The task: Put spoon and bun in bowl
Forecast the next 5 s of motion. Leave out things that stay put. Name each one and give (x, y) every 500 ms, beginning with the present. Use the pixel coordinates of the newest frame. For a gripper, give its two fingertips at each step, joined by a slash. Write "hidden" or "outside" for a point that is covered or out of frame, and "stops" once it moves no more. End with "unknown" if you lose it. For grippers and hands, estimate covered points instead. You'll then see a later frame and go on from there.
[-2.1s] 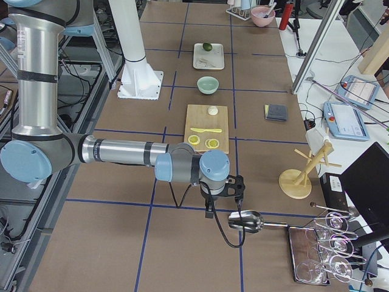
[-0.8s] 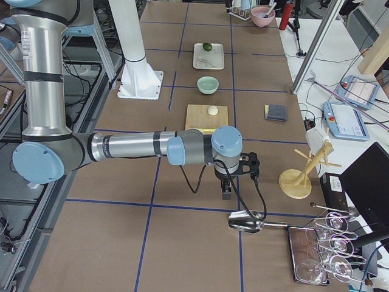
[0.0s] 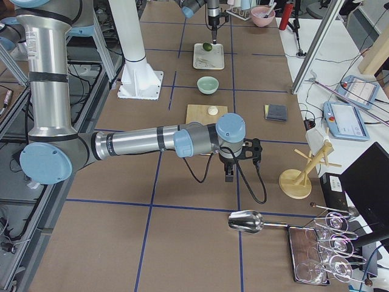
robot's left gripper: (214, 39)/(214, 44) (208, 50)/(207, 56) (208, 56)/(208, 62) (208, 59)/(208, 65) (208, 60)/(208, 66) (208, 61)/(207, 66) (208, 62)/(208, 63) (207, 60)/(207, 61) (209, 58)/(209, 58) (212, 60)/(213, 60) (216, 65)/(217, 65)
robot's right gripper: (229, 156)/(229, 177) (232, 140)/(230, 160) (232, 131)/(230, 149) (233, 128)/(231, 147) (234, 127)/(232, 145) (234, 127)/(232, 145) (234, 126)/(232, 145) (235, 124)/(233, 143) (236, 115)/(234, 132) (232, 108)/(230, 122) (223, 102)/(221, 115)

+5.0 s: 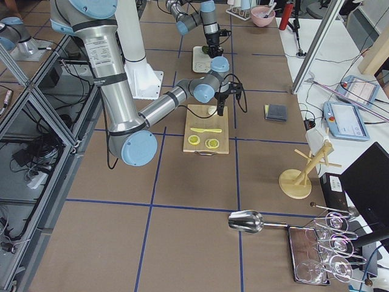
white bun: (213, 110) (213, 110) (213, 110) (213, 110) (213, 110) (215, 107) (217, 104) (214, 98) (211, 91) (208, 85) (205, 84)
robot's left gripper: (216, 66)/(217, 66) (219, 76)/(220, 76) (216, 79)/(217, 79) (209, 73)/(215, 74) (208, 69)/(216, 69) (209, 67)/(216, 67) (209, 62)/(217, 62) (214, 51)/(220, 52) (219, 39)/(224, 42) (221, 36)/(224, 40) (221, 34)/(224, 39)
robot's right gripper: (223, 102)/(221, 115) (216, 100)/(214, 112) (212, 99)/(211, 111) (212, 100)/(210, 112) (215, 102)/(213, 112) (216, 107)/(215, 113) (218, 105)/(218, 106) (219, 90)/(219, 91) (212, 82)/(212, 83) (209, 79)/(209, 80) (213, 72)/(212, 81)

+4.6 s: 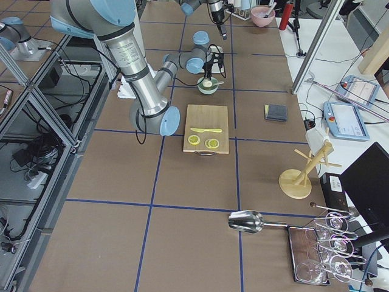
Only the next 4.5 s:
robot's left gripper: (221, 36)/(224, 40) (222, 33)/(224, 38) (225, 21)/(225, 26) (226, 4)/(224, 10) outside outside outside stops
robot's right gripper: (210, 78)/(210, 79) (215, 71)/(213, 81) (223, 75)/(221, 88) (230, 92)/(231, 105) (232, 120)/(236, 135) (230, 158)/(236, 176) (222, 177)/(227, 198) stops

